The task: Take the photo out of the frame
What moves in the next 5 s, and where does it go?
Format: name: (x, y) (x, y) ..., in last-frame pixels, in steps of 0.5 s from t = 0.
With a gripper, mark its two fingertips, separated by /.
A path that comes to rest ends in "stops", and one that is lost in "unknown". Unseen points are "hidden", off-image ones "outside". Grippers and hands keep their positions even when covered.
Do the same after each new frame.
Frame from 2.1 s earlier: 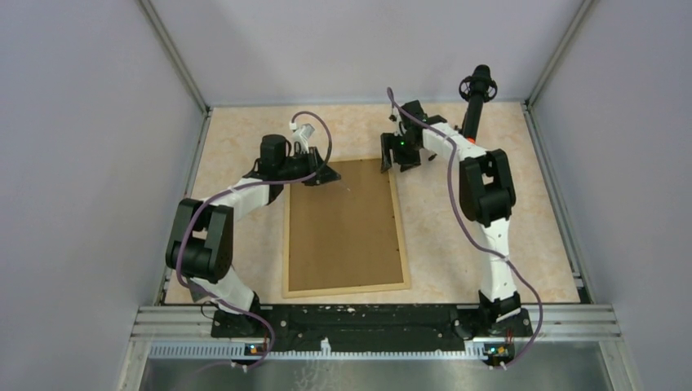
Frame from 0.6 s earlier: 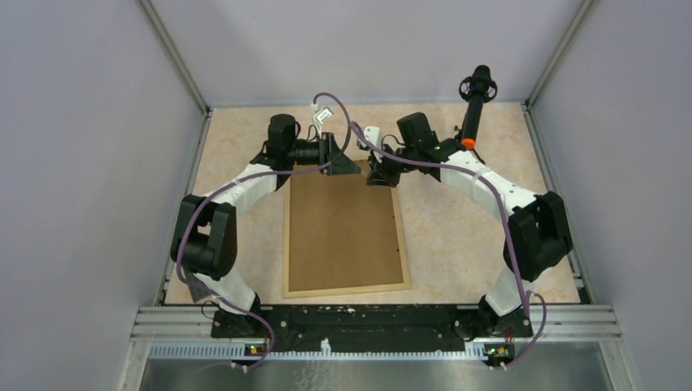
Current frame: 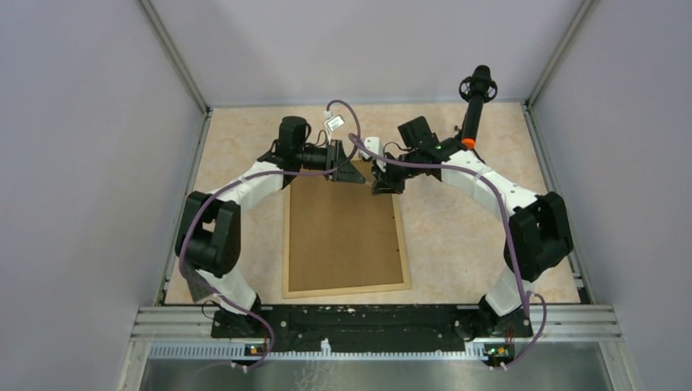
robot's right gripper: (372, 192)/(372, 191) (374, 196)/(375, 190) (407, 211)/(415, 198) (401, 223)/(408, 214) (386, 232)/(392, 223) (395, 203)/(403, 194) (391, 198)/(398, 193) (389, 195)/(394, 191) stops

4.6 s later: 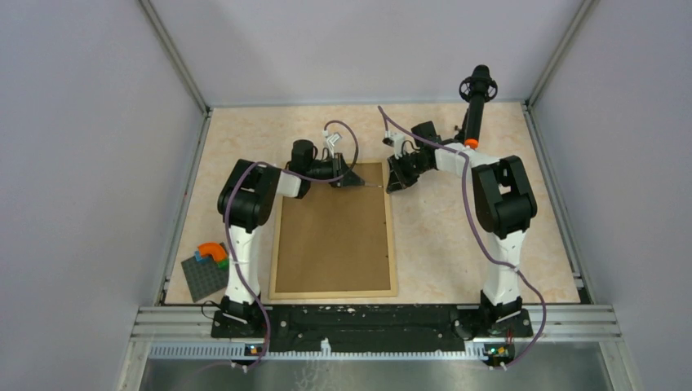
robot's left gripper: (364, 183)/(366, 183) (367, 182)/(368, 182) (366, 182)/(367, 182) (369, 180)/(370, 180) (373, 171)/(375, 171) (370, 172)/(372, 172) (370, 172)/(372, 171) (372, 169)/(374, 169) (369, 172)/(371, 172) stops
robot's right gripper: (387, 191)/(388, 191) (388, 190)/(389, 190) (388, 190)/(389, 190) (388, 190)/(389, 190) (389, 190)/(390, 190) (389, 190)/(390, 190) (389, 190)/(390, 190) (389, 190)/(390, 190) (379, 194)/(388, 186) (373, 189)/(379, 180) (368, 187)/(370, 183)

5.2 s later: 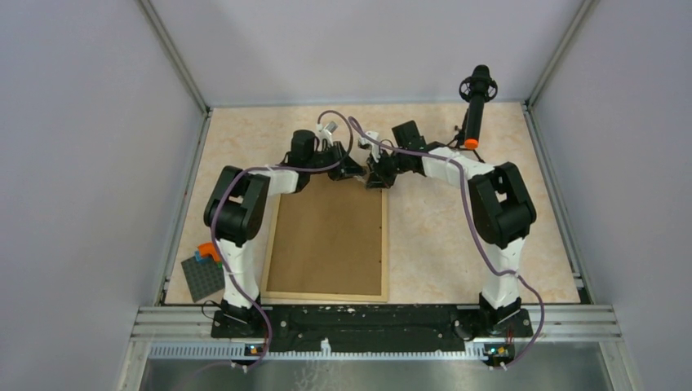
robot's left gripper: (364, 172)/(366, 171) (355, 178)/(362, 175) (359, 183)/(364, 180) (363, 184)/(366, 182) (364, 184)/(367, 182) (364, 182)/(365, 181) (356, 182)/(357, 181) (359, 182)/(360, 182) stops
robot's right gripper: (367, 186)/(367, 185) (368, 186)/(368, 185) (369, 188)/(369, 188) (368, 187)/(368, 186) (369, 187)/(369, 186) (369, 193)/(371, 182) (393, 191)/(397, 182) (392, 201)/(396, 194) stops

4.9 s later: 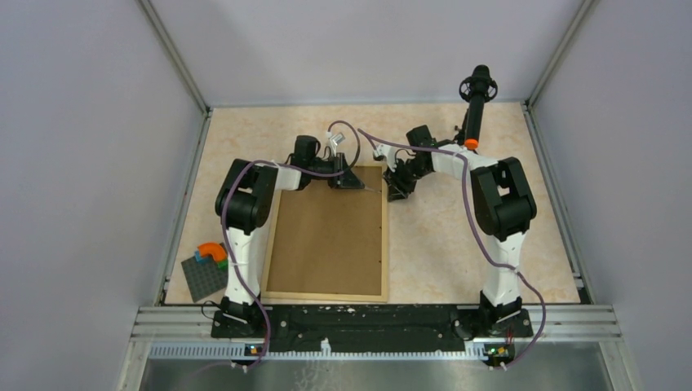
robot's right gripper: (388, 200)/(391, 193) (388, 201)/(390, 194) (388, 200)/(390, 194) (388, 199)/(389, 194) (388, 198)/(389, 193) (388, 195)/(390, 190) (388, 192)/(393, 186) stops

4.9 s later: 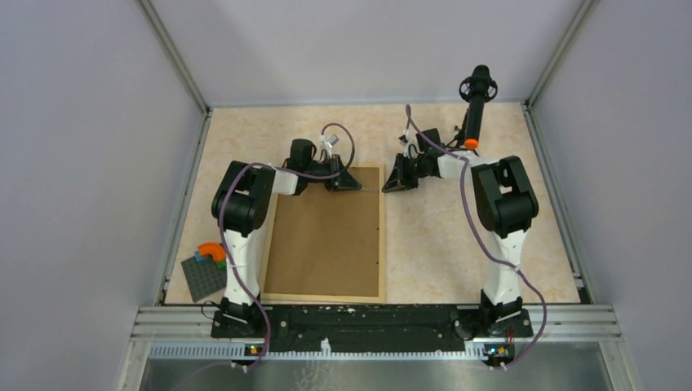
wooden picture frame: (325, 231) (327, 231) (329, 230) (328, 230) (328, 230) (328, 230) (327, 225) (331, 202) stops
small thin screwdriver: (360, 188) (372, 188) (385, 188) (369, 184) (352, 179) (336, 175) (333, 175) (332, 175) (335, 169) stops
robot's left gripper: (361, 188)/(363, 187) (369, 184)/(371, 184) (396, 184)/(398, 186) (368, 168)/(370, 168) (344, 164)/(346, 164) (342, 167)/(344, 167) (340, 167)/(342, 166) (338, 167)/(340, 166) (340, 159)/(341, 158) (340, 156)/(342, 155) (339, 163)/(344, 161)
robot's right gripper: (383, 191)/(384, 191) (386, 189)/(386, 189) (383, 189)/(384, 189) (381, 184)/(391, 186) (368, 185)/(383, 185) (378, 189)/(389, 189) (377, 181)/(378, 181) (376, 158)/(377, 158) (359, 156)/(374, 154) (336, 177)/(346, 167) (345, 185)/(345, 184)

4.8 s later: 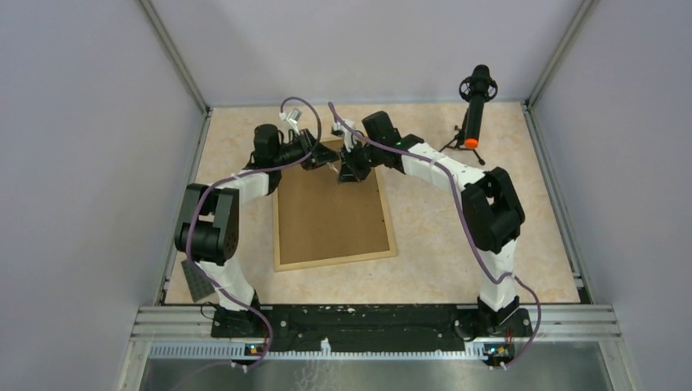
small thin screwdriver: (333, 165) (339, 178) (342, 186) (341, 186) (346, 186) (351, 189) (352, 193) (352, 193) (351, 193) stops
robot's left gripper: (340, 157)/(341, 155) (339, 173)/(342, 174) (343, 185)/(345, 185) (342, 185)/(343, 185) (343, 183)/(344, 182) (350, 190)/(352, 189) (350, 193)/(351, 192) (349, 193)/(350, 191) (350, 192)/(351, 190) (346, 192)/(347, 190) (343, 192)/(344, 190)
robot's right gripper: (340, 179)/(341, 179) (351, 195)/(351, 194) (354, 198)/(354, 197) (360, 196)/(365, 185) (386, 197)/(394, 194) (380, 203)/(383, 202) (379, 204)/(381, 203) stops

